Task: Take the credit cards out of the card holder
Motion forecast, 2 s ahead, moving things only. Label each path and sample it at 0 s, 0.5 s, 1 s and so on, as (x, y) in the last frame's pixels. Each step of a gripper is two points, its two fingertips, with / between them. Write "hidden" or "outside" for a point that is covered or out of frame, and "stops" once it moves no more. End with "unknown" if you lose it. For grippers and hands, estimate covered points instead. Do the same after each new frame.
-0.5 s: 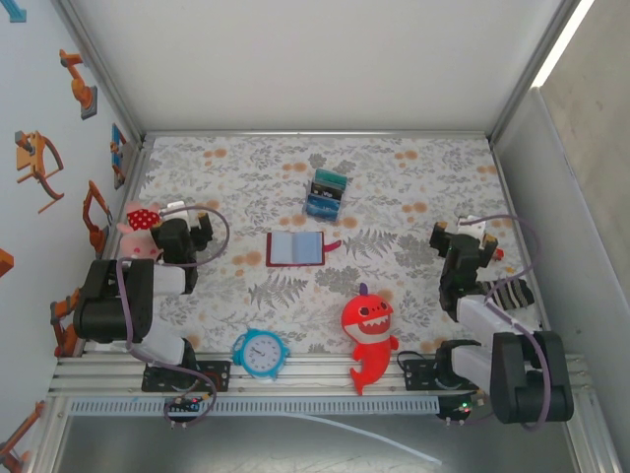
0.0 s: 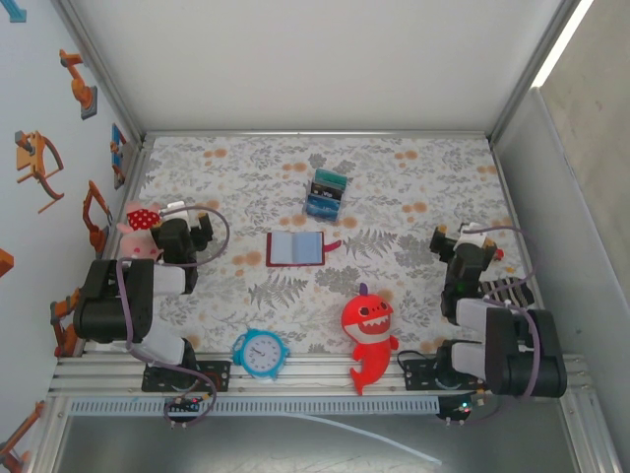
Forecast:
robot's right gripper: (448, 226)/(482, 237) (427, 226)/(460, 231) (426, 212)/(459, 216) stops

